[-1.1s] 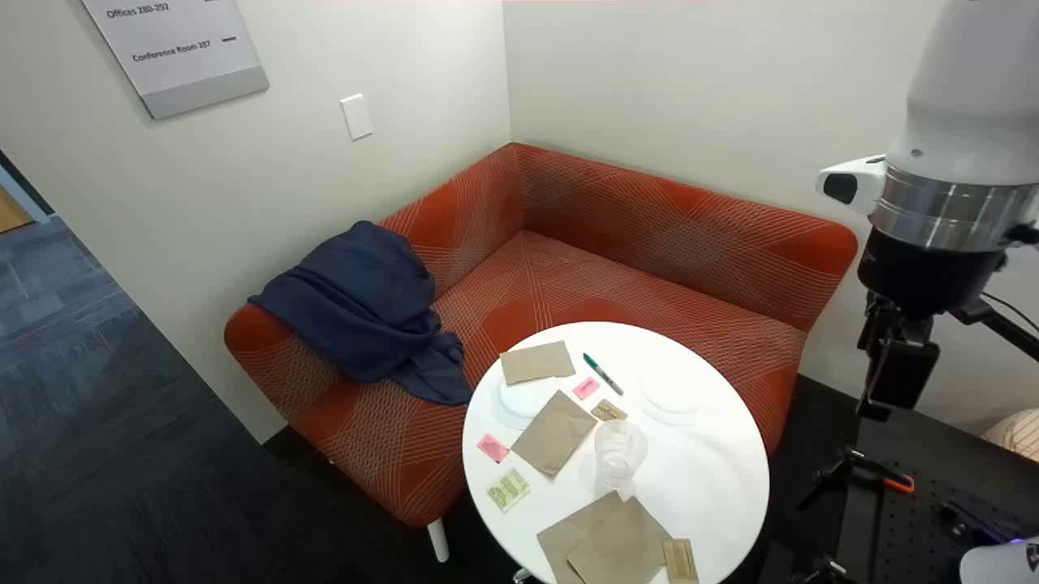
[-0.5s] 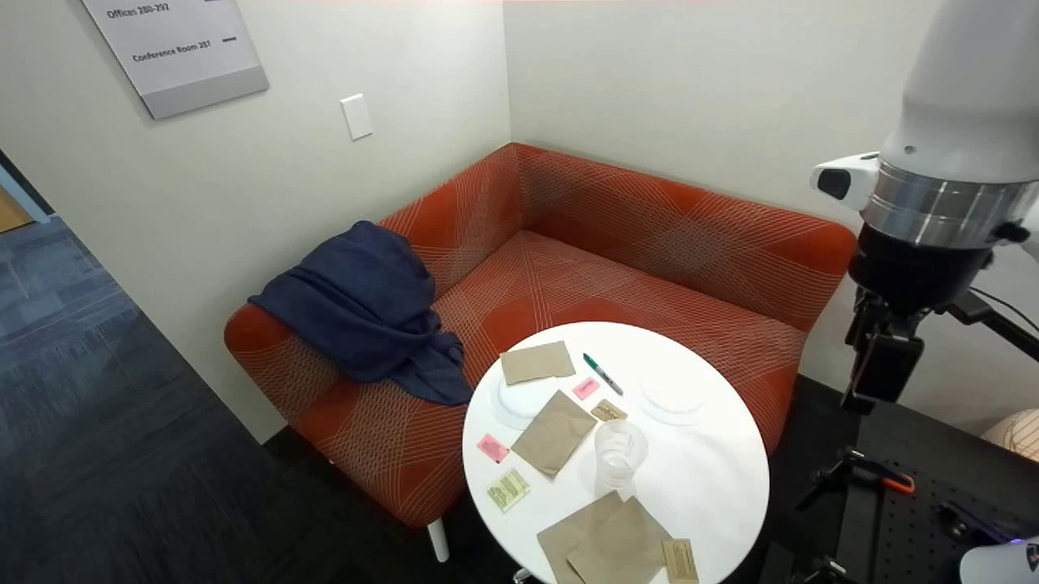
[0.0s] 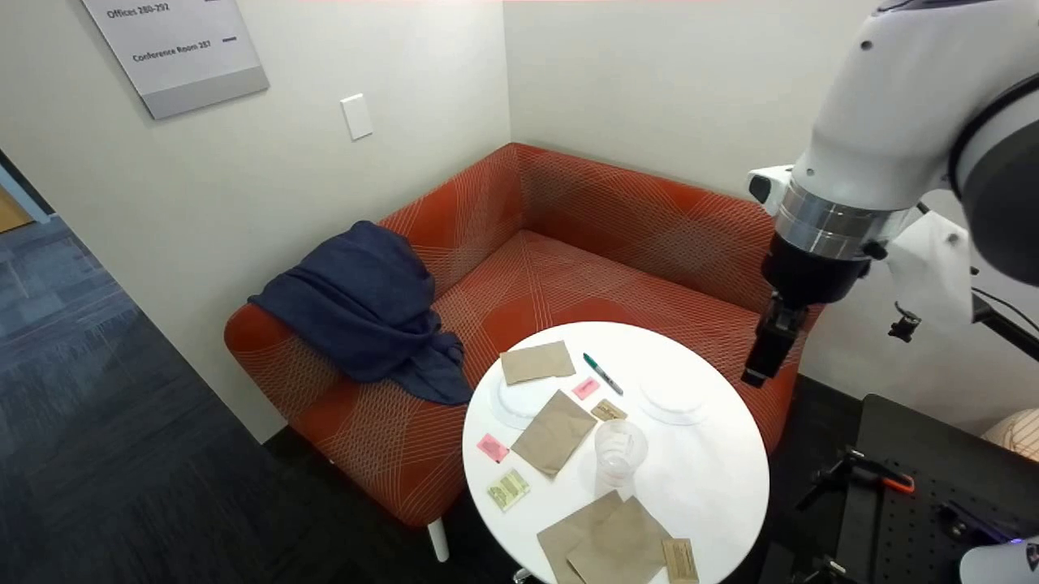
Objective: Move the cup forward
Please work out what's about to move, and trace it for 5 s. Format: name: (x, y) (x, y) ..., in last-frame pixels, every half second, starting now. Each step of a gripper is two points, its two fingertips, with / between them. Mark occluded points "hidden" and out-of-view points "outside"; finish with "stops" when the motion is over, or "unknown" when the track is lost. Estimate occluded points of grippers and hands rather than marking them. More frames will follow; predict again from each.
gripper: (767, 331)/(749, 379) (725, 348)/(701, 388) (710, 373)/(684, 409) (690, 390)/(664, 424) (680, 399)/(653, 432) (671, 406)/(643, 437) (661, 409)/(633, 439) (657, 413)/(630, 442) (644, 425)/(628, 442) (629, 431)/(628, 433) (629, 429)/(627, 431)

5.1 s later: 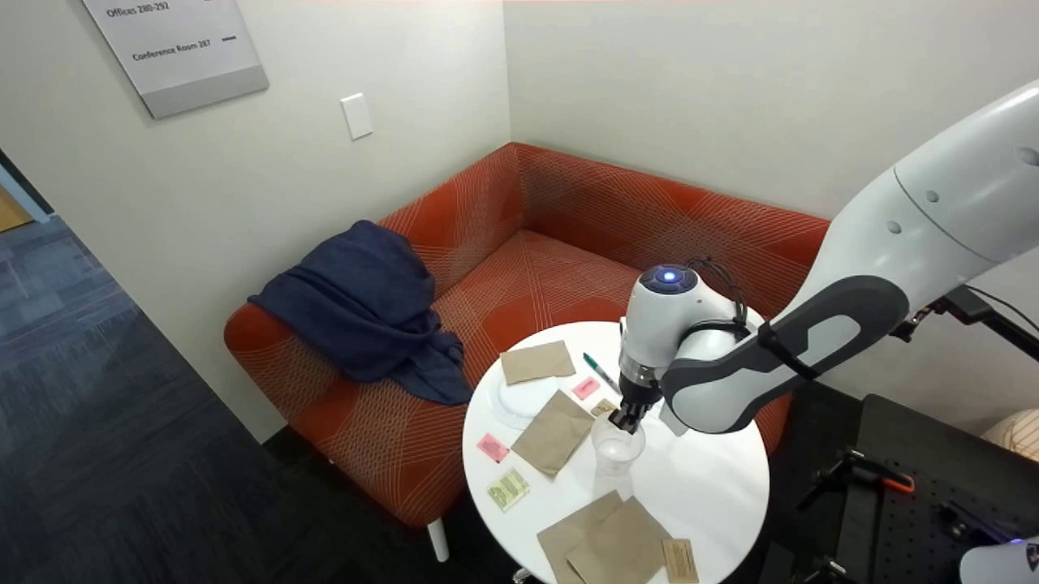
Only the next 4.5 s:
clear plastic cup: (617, 443) (644, 439) (670, 435) (686, 444) (700, 454) (704, 463) stops
gripper: (631, 427)/(629, 428) (654, 420)/(652, 422) (684, 418)/(682, 419) (700, 426)/(698, 427) (713, 437)/(711, 439) (720, 446)/(718, 448) (716, 447)/(714, 449) (718, 436)/(699, 454) (725, 404)/(695, 433) (743, 381)/(712, 412)

